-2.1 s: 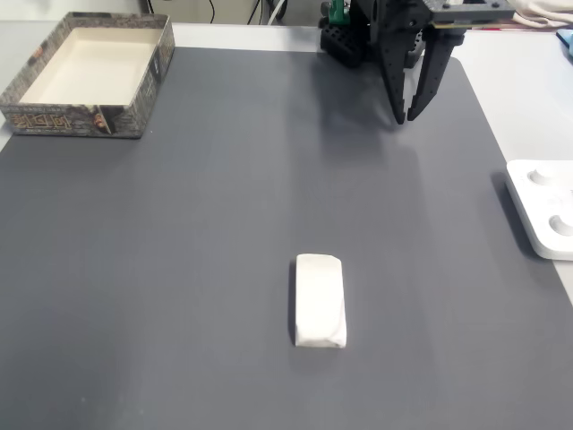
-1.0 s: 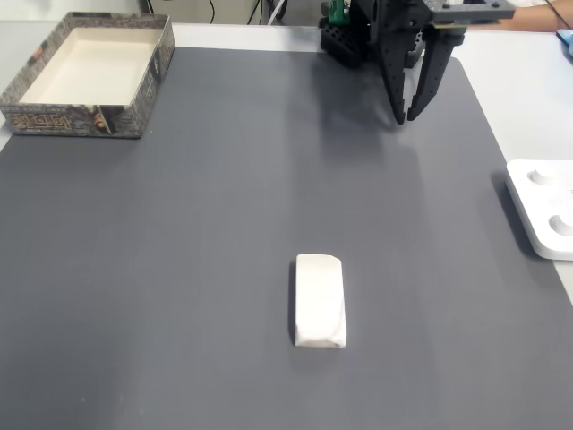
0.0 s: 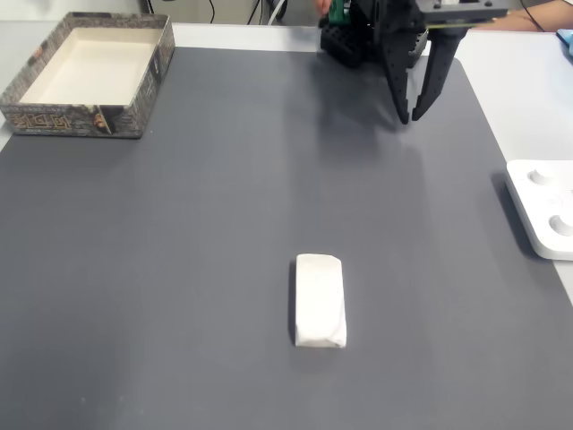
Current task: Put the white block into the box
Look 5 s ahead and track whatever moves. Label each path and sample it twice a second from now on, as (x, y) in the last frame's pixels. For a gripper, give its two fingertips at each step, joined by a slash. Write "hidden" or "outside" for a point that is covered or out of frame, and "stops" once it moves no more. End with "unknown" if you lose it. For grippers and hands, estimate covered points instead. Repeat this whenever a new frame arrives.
black robot gripper: (405, 124)/(415, 120) (387, 101)/(397, 99) (373, 102)/(384, 100) (346, 145)/(357, 143) (328, 199)/(340, 199) (314, 236)/(326, 236) (309, 254)/(322, 254) (309, 263)/(322, 263) (308, 270)/(322, 270) (307, 273)/(321, 272) (303, 276)/(322, 274)

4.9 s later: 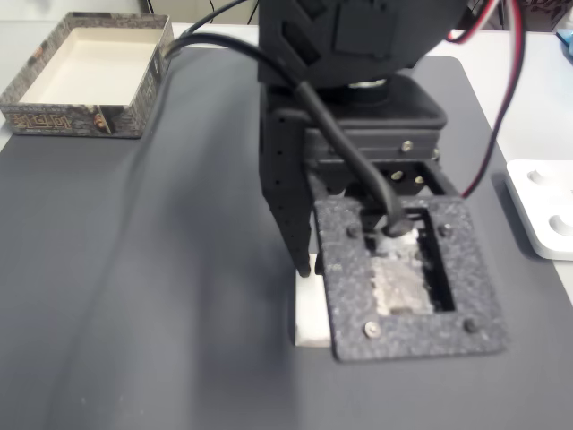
black robot gripper: (305, 276)/(320, 274) (295, 278)/(334, 273) (281, 274)/(347, 267) (280, 287)/(352, 280) (278, 298)/(352, 293) (277, 304)/(351, 298) (280, 312)/(353, 307) (282, 317)/(355, 313) (283, 316)/(354, 311) (285, 312)/(352, 308) (292, 307)/(348, 304)

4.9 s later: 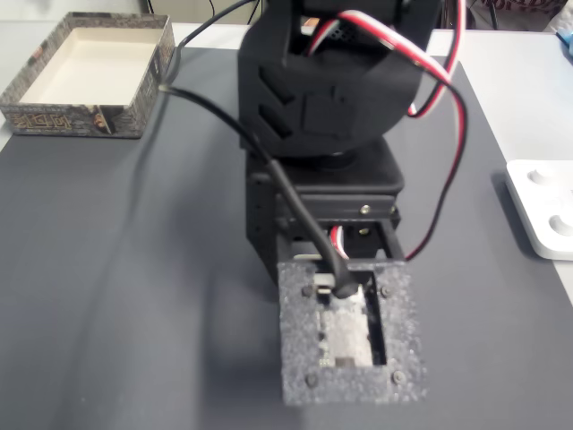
white block: (319, 300) (321, 299) (320, 292) (321, 254) (310, 180) (242, 113) (169, 51) (115, 25) (96, 43) (97, 56) (90, 67)
black robot gripper: (292, 307)/(347, 304) (295, 306)/(348, 303) (294, 298)/(347, 295) (295, 254)/(352, 249) (280, 178)/(338, 177) (219, 105)/(272, 115) (152, 39)/(199, 57) (99, 14)/(139, 33) (78, 34)/(117, 50) (81, 49)/(118, 62) (74, 59)/(110, 71)

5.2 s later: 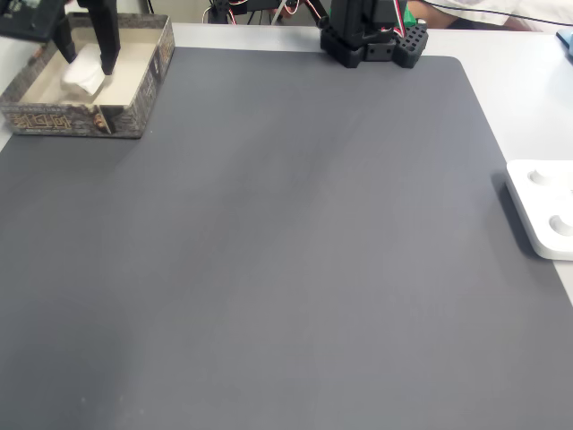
white block: (87, 71) (89, 82) stops
black robot gripper: (72, 63)/(107, 75) (70, 71)/(122, 81) (57, 58)/(127, 72) (48, 29)/(128, 49) (107, 19)/(170, 39) (172, 11)/(216, 30) (273, 40)/(289, 43) (399, 96)/(411, 93) (399, 116)/(411, 112) (393, 125)/(403, 122) (389, 124)/(400, 121)

